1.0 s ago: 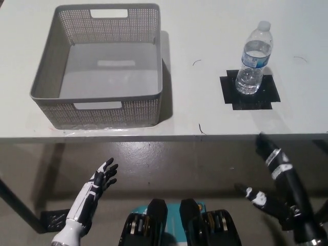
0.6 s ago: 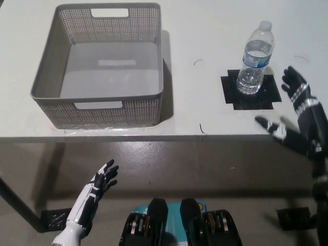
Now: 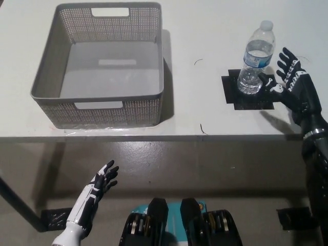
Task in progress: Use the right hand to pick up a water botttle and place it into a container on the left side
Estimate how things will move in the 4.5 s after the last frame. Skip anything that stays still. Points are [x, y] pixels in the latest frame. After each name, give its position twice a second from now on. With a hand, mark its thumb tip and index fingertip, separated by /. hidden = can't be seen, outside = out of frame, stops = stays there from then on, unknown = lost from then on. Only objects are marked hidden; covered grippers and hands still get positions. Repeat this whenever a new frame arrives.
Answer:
clear water bottle with blue label: [255, 59] [255, 59] [237, 54] [223, 48] [186, 13] [98, 3] [105, 40] [119, 59] [122, 53] [122, 53]
left robot hand: [101, 175]/[113, 161] [102, 175]/[114, 161] [103, 176]/[116, 161] [105, 177]/[117, 162] [105, 177]/[119, 162] [107, 178]/[121, 163] [108, 178]/[122, 162] stops
right robot hand: [260, 75]/[284, 49] [253, 77]/[277, 56] [226, 56]/[247, 46] [218, 40]/[239, 33] [180, 4]/[207, 0] [101, 1]/[120, 0] [93, 32]/[112, 10] [95, 51]/[124, 11] [88, 7]/[126, 0] [151, 23]/[197, 0]

